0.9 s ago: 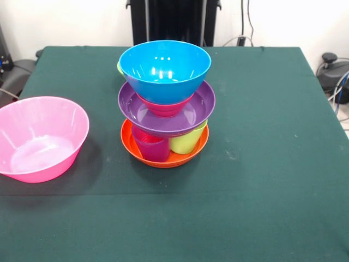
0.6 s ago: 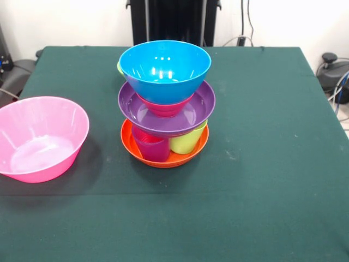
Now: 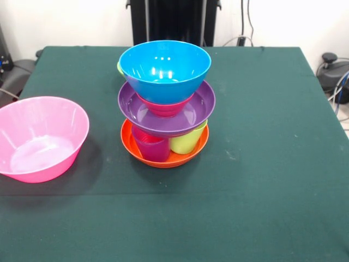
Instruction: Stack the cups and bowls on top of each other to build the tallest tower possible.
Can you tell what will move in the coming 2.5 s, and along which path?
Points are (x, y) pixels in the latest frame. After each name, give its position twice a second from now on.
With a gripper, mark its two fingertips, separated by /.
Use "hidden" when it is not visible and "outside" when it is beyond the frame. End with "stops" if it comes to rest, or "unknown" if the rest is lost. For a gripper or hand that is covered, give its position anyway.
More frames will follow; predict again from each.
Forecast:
translucent blue bowl: hidden hidden hidden hidden (58, 1) (65, 12)
gripper: outside outside outside outside outside (92, 33)/(92, 33)

